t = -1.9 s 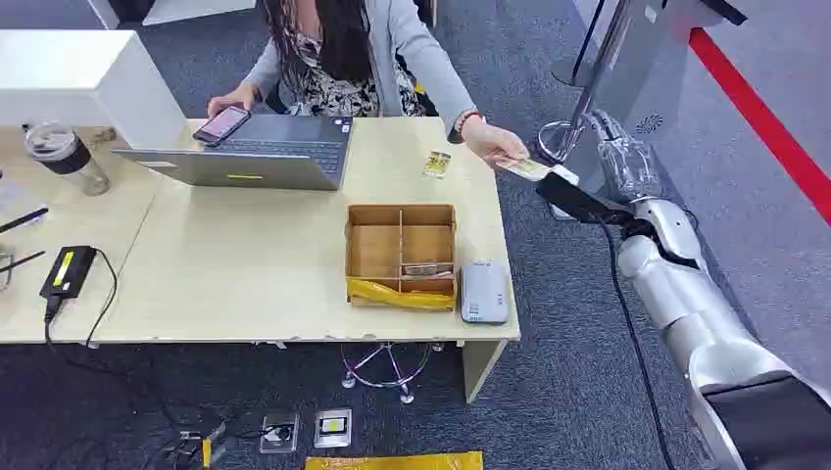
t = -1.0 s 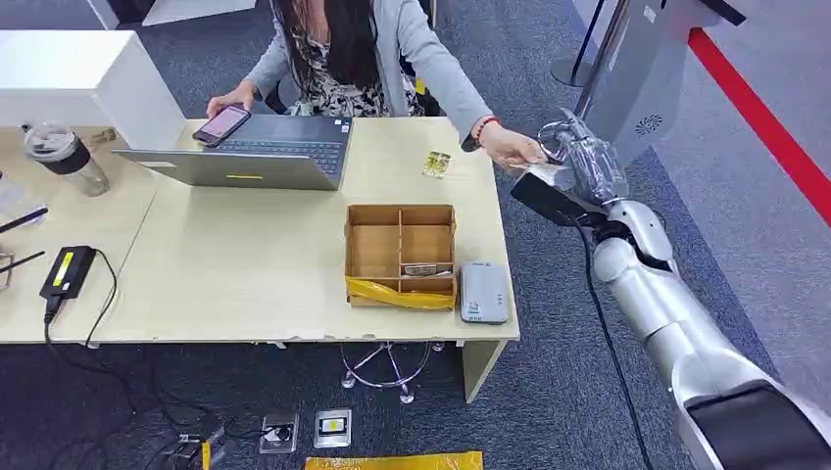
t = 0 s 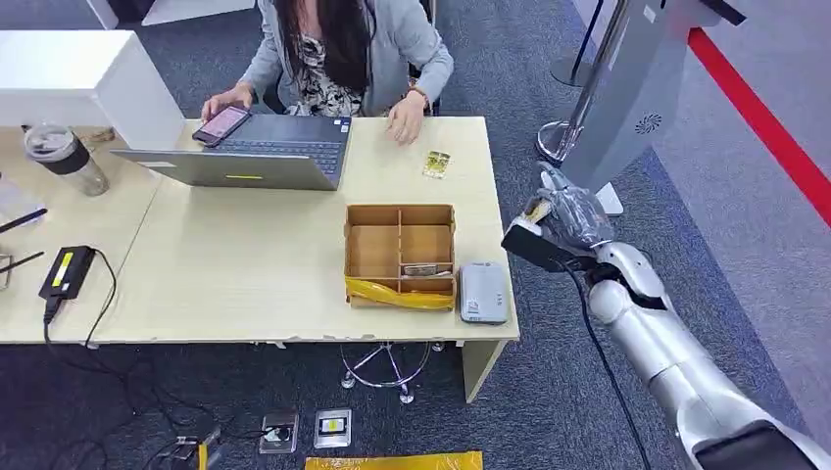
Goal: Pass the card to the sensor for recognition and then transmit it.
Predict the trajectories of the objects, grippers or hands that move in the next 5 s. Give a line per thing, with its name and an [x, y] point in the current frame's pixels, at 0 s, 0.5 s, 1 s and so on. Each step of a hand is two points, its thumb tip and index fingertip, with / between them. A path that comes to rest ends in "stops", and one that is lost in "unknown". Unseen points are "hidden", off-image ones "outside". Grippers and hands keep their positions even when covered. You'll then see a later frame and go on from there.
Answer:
pale printed card: [538, 213] [523, 250] [510, 270] [495, 279] [495, 278] [507, 271] [521, 269] [535, 249] [535, 183] [489, 174] [460, 179]
yellow printed card: [436, 164] [425, 161] [417, 161] [410, 158] [409, 158] [409, 157] [407, 157] [405, 156] stops
grey card reader: [484, 292] [484, 292] [484, 292] [484, 292] [484, 292] [484, 292] [488, 291] [505, 285] stops
robot hand: [532, 221]/[530, 206] [518, 256]/[515, 242] [506, 275]/[503, 261] [491, 284]/[486, 271] [491, 283]/[486, 270] [503, 276]/[499, 264] [518, 274]/[514, 261] [531, 255]/[528, 243] [530, 192]/[528, 177] [486, 182]/[484, 168] [460, 188]/[455, 171]
human hand on the right: [391, 127]/[396, 143] [384, 138]/[403, 153] [382, 144]/[404, 158] [383, 143]/[399, 157] [383, 143]/[399, 156] [385, 144]/[398, 157] [386, 144]/[397, 156] [386, 144]/[396, 154] [387, 142]/[394, 153] [412, 136]/[424, 159] [438, 165]/[445, 184]

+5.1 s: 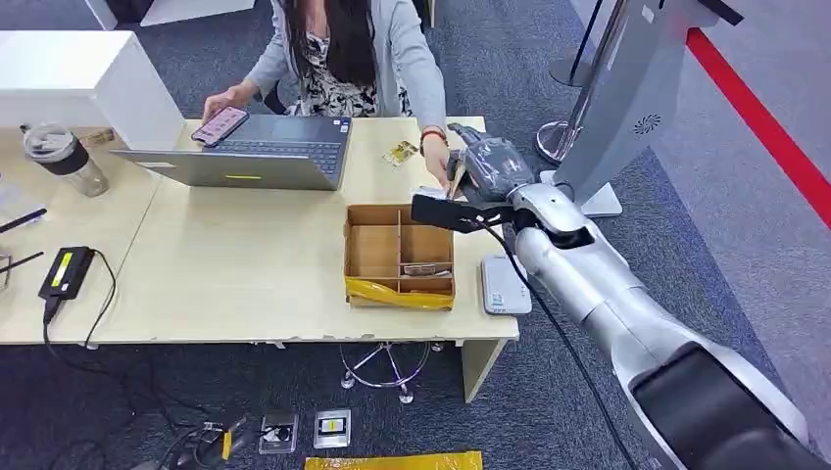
pale printed card: [456, 180] [427, 161] [432, 147] [435, 156] stops
robot hand: [456, 190]/[451, 171] [449, 199]/[434, 142] [454, 217]/[441, 156] [482, 231]/[471, 164] [477, 257]/[472, 184] [447, 274]/[449, 197] [422, 289]/[424, 214] [401, 305]/[401, 232] [393, 297]/[388, 229] [399, 288]/[396, 221] [410, 281]/[408, 218]
human hand on the right: [443, 173]/[448, 190] [423, 156]/[415, 173] [425, 134]/[435, 140] [413, 141]/[426, 146] [391, 141]/[401, 153] stops

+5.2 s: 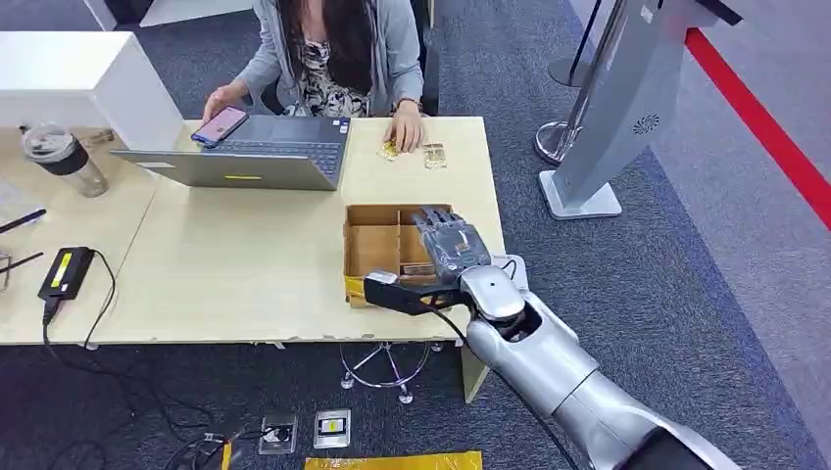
gold printed card: [421, 270] [421, 270] [421, 270] [421, 270] [420, 269] [416, 263] [409, 247] [398, 228] [383, 193] [380, 175] [401, 164]
robot hand: [414, 278]/[413, 217] [414, 280]/[412, 225] [417, 280]/[415, 228] [419, 280]/[417, 233] [419, 278]/[414, 244] [414, 269]/[409, 255] [409, 254]/[403, 240] [399, 234]/[392, 220] [386, 201]/[379, 184] [379, 186]/[376, 153] [428, 174]/[432, 129]
human hand on the right: [387, 140]/[397, 151] [387, 140]/[397, 151] [387, 140]/[397, 151] [387, 140]/[397, 151] [387, 140]/[397, 151] [387, 140]/[397, 150] [389, 138]/[397, 150] [397, 130]/[406, 150] [387, 152]/[394, 177] [376, 170]/[384, 189] [398, 156]/[406, 169]

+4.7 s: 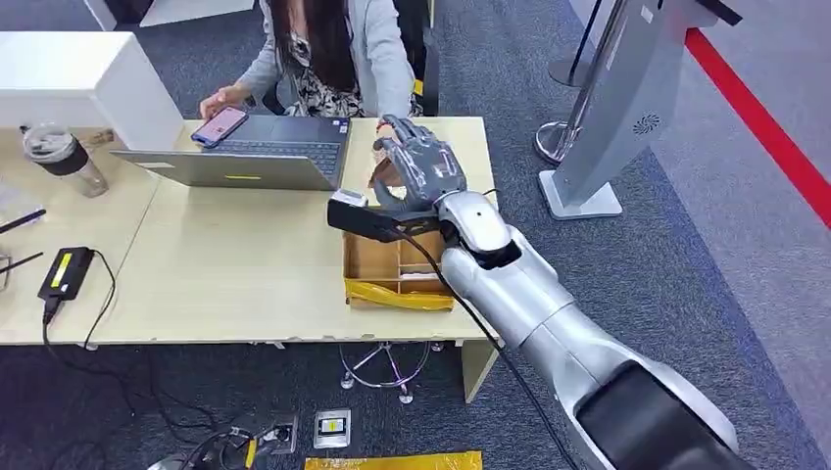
gold printed card: [382, 174] [413, 157] stops
robot hand: [378, 186]/[377, 144] [461, 166]/[470, 119] [657, 199]/[669, 160] [752, 378]/[768, 362] outside outside outside outside outside outside outside
human hand on the left: [235, 105]/[205, 117] [235, 105]/[209, 117] [236, 103]/[208, 116] [235, 103]/[210, 116] [231, 106]/[206, 117] [227, 109]/[200, 120] [222, 113]/[195, 122] [267, 108]/[255, 118] [291, 109]/[280, 120] [301, 112]/[281, 124] [308, 114]/[282, 127]
human hand on the right: [377, 169]/[386, 186] [412, 147]/[420, 159] stops

